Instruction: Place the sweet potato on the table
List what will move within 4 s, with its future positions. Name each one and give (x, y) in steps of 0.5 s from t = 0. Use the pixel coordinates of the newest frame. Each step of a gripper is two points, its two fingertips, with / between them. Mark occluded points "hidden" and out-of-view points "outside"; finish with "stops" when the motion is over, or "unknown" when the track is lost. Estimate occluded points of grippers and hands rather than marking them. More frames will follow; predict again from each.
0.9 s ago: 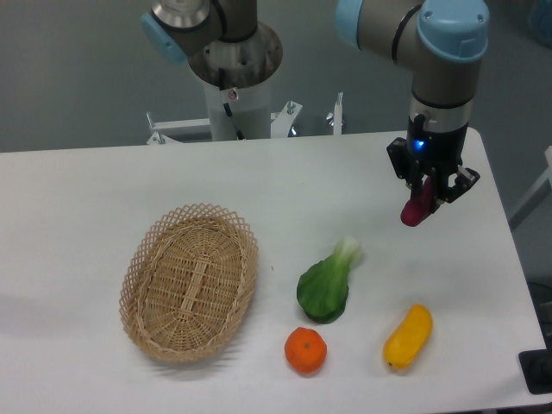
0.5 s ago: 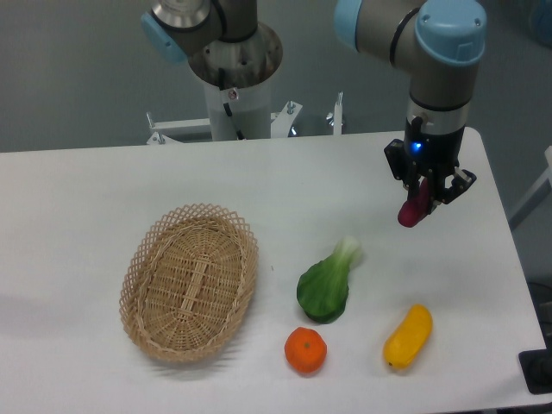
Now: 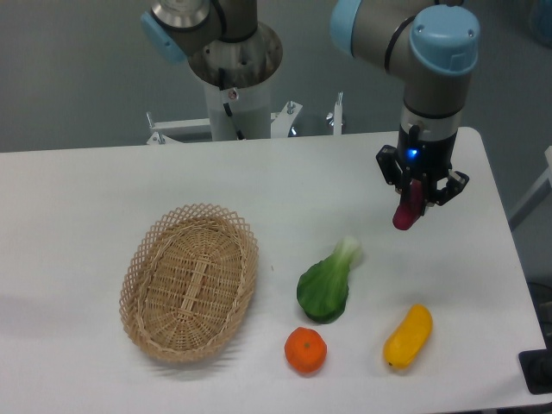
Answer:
purple sweet potato: (410, 206) (400, 231) (398, 260) (389, 274) (379, 278) (387, 281) (392, 283) stops
gripper: (421, 209)/(410, 204) (407, 230)/(396, 229) (408, 266)/(398, 265) (400, 274)/(389, 271) (389, 278)/(377, 273) (411, 282)/(367, 264) (436, 265)/(386, 250) (482, 221)/(433, 200) (503, 175)/(460, 147)

